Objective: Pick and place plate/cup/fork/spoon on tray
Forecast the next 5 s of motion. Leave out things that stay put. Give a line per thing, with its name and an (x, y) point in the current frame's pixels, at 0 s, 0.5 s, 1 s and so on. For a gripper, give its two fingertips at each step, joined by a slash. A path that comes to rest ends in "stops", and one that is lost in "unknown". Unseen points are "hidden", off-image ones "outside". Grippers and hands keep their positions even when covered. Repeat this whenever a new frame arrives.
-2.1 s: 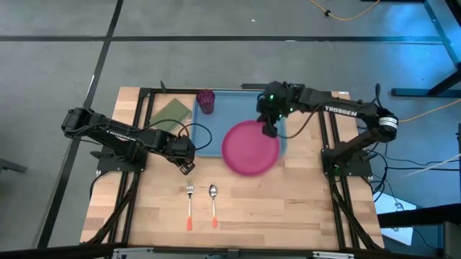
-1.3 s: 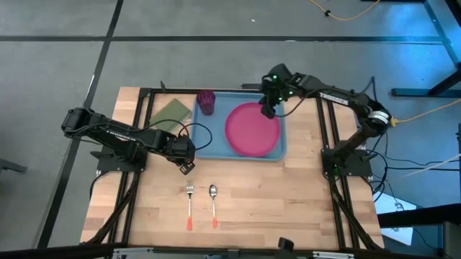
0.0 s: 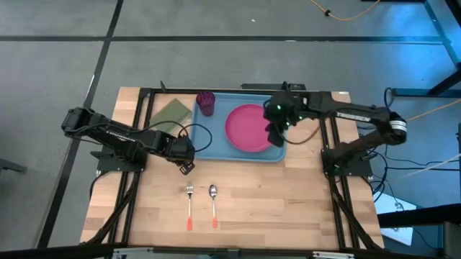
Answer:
robot's left gripper: (185, 157)/(186, 159) (185, 158)/(186, 160) (185, 158)/(186, 159) (185, 158)/(186, 159) (185, 158)/(186, 159) (185, 157)/(186, 158) (187, 157)/(188, 158) (187, 157)/(188, 158) (188, 155)/(189, 156) (189, 151)/(190, 153) (193, 153)/(194, 154)
robot's right gripper: (265, 131)/(266, 130) (270, 150)/(270, 149) (278, 170)/(278, 169) (290, 167)/(289, 166) (292, 162)/(291, 161) (291, 149)/(291, 149) (290, 153)/(289, 152) stops

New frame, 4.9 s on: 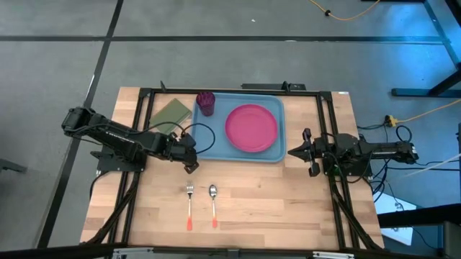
fork with orange handle: (189, 206) (189, 206) (189, 206) (189, 206) hidden hidden hidden hidden hidden (189, 206) (194, 184)
robot's left gripper: (192, 152)/(193, 154) (208, 170)/(208, 171) (206, 189)/(207, 190) (210, 188)/(211, 189) (200, 200)/(202, 201) (187, 200)/(194, 201) (189, 200)/(195, 201) (190, 200)/(196, 201) (188, 200)/(194, 201) (189, 198)/(193, 198) (192, 195)/(192, 195)

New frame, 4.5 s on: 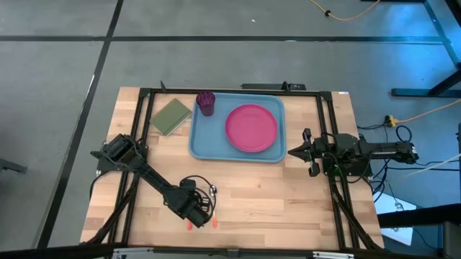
fork with orange handle: (189, 206) (194, 184) (199, 162) (207, 137) stops
robot's left gripper: (189, 198)/(193, 198) (192, 195)/(192, 195) (199, 162)/(200, 162) (210, 136)/(210, 136) (208, 130)/(208, 130) (207, 130)/(209, 130) (205, 128)/(208, 128) (214, 138)/(217, 139) (213, 172)/(217, 174) (213, 190)/(220, 191) (211, 203)/(217, 204)

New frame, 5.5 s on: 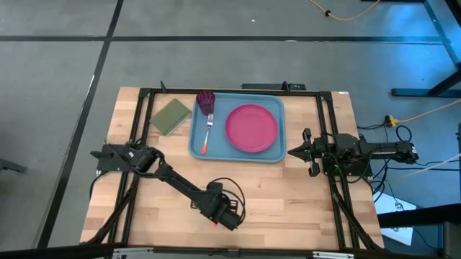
spoon with orange handle: (214, 206) (214, 206) hidden hidden hidden (215, 185) (223, 149) (221, 136) (217, 129) stops
robot's left gripper: (213, 202)/(219, 203) (211, 203)/(217, 204) (207, 203)/(213, 204) (207, 201)/(213, 202) (211, 200)/(211, 200) (215, 182)/(215, 182) (220, 149)/(220, 149) (221, 131)/(221, 131) (215, 122)/(215, 122) (215, 127)/(215, 127) (218, 129)/(218, 129)

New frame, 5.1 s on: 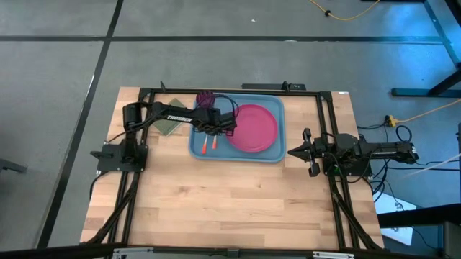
robot's left gripper: (217, 130)/(218, 130) (220, 130)/(223, 131) (214, 126)/(215, 126) (211, 133)/(211, 133) (212, 135)/(212, 135) (211, 132)/(211, 132) (211, 130)/(211, 130) (213, 130)/(213, 130) (205, 136)/(205, 136) (202, 141)/(202, 141) (203, 143)/(203, 143)

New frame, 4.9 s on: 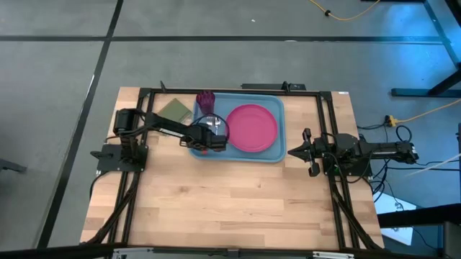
robot's left gripper: (202, 143)/(202, 143) (204, 143)/(204, 143) (206, 144)/(206, 144) (207, 141)/(207, 141) (209, 135)/(209, 135) (211, 147)/(211, 147) (197, 147)/(197, 147) (188, 144)/(188, 144) stops

